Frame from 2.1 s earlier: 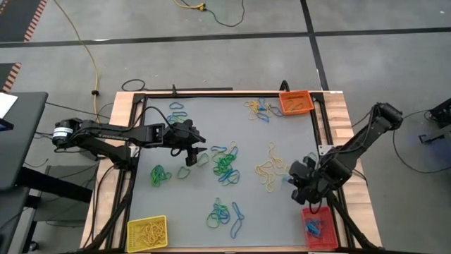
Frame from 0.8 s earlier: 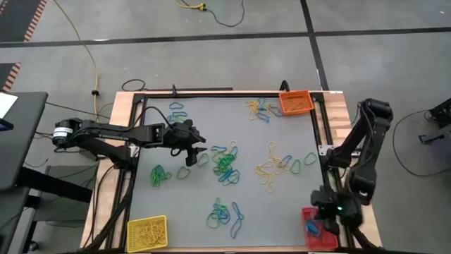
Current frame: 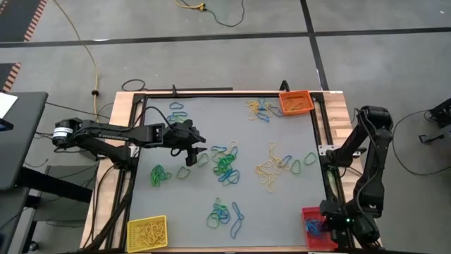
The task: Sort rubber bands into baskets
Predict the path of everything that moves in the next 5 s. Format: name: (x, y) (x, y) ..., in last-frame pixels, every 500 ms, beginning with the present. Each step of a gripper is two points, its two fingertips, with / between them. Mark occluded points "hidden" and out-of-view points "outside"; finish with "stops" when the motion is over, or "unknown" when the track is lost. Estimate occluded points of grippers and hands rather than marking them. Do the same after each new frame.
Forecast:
blue rubber band: (285, 161) (285, 161) (285, 161) (285, 161) hidden hidden hidden (295, 174) (310, 196) (319, 218) (322, 219)
robot's right gripper: (322, 231)/(322, 228) (317, 225)/(316, 218) (294, 190)/(296, 184) (291, 167)/(293, 161) (287, 159)/(291, 154) (287, 156)/(287, 156) (288, 157)/(288, 157) (294, 169)/(294, 169) (309, 198)/(309, 198) (325, 223)/(325, 223) (325, 218)/(325, 217)

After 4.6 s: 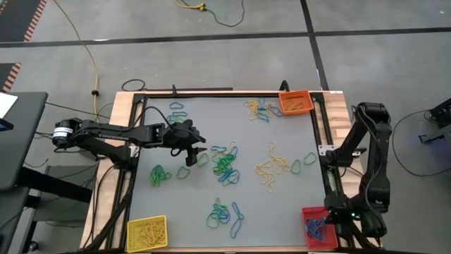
robot's right gripper: (326, 223)/(326, 223) (326, 216)/(326, 215) (327, 212)/(327, 211) (327, 213)/(328, 212) (323, 222)/(323, 217) (313, 220)/(315, 210) (292, 203)/(293, 193) (270, 151)/(276, 143) (268, 127)/(274, 122) (266, 120)/(272, 116) (266, 122)/(272, 118)

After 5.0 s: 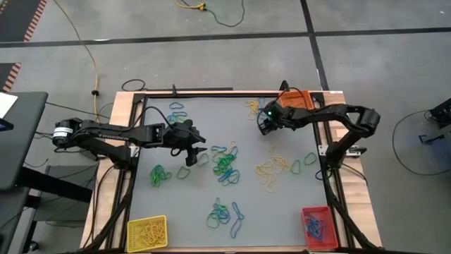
blue rubber band: (263, 117) (263, 117) (262, 117) (261, 119) (258, 126) (263, 153) (291, 193) (317, 217) (317, 223) (317, 226) (317, 227)
robot's right gripper: (266, 122)/(272, 118) (262, 122)/(262, 122) (260, 123)/(263, 121) (263, 126)/(264, 124) (257, 131)/(257, 131) (266, 154)/(266, 154) (297, 197)/(297, 196) (325, 220)/(325, 220) (326, 233)/(326, 232) (320, 233)/(321, 225) (313, 227)/(312, 217)

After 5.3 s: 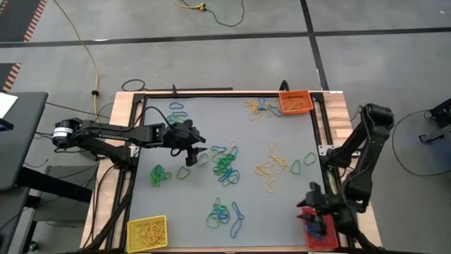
blue rubber band: (237, 210) (237, 210) (237, 210) (237, 210) (237, 211) (238, 208) (250, 206) (278, 214) (306, 222) (317, 226) (317, 226)
robot's right gripper: (298, 217)/(297, 207) (272, 216)/(270, 206) (250, 212)/(248, 203) (238, 206)/(235, 197) (233, 210)/(230, 202) (234, 207)/(234, 206) (247, 202)/(247, 202) (290, 212)/(289, 212) (316, 218)/(316, 218) (321, 220)/(321, 219) (322, 218)/(322, 217)

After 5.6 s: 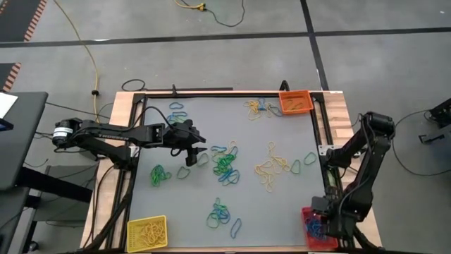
blue rubber band: (236, 228) (236, 228) (236, 228) (236, 228) (236, 228) (236, 228) (236, 228) (234, 228) (253, 226) (277, 226) (302, 227)
robot's right gripper: (322, 218)/(323, 209) (313, 211)/(314, 200) (295, 204)/(295, 193) (268, 210)/(267, 198) (248, 218)/(246, 206) (242, 228)/(238, 217) (238, 228)/(234, 218) (239, 223)/(239, 223) (251, 224)/(251, 224) (296, 216)/(296, 216) (324, 216)/(324, 216)

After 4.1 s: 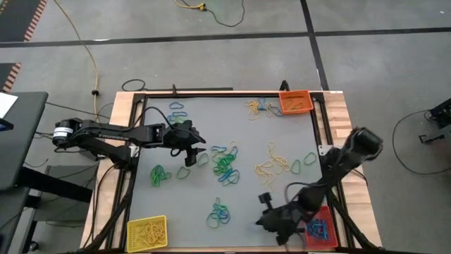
blue rubber band: (257, 226) (282, 226) (307, 227) (319, 228) (316, 227) hidden hidden hidden (316, 227) stops
robot's right gripper: (257, 224)/(257, 224) (305, 214)/(305, 214) (325, 217)/(325, 217) (321, 217)/(322, 215) (317, 218)/(319, 210) (310, 216)/(313, 207) (294, 213)/(295, 204) (263, 225)/(260, 214) (241, 232)/(238, 222) (232, 227)/(229, 218) (229, 222)/(228, 216)

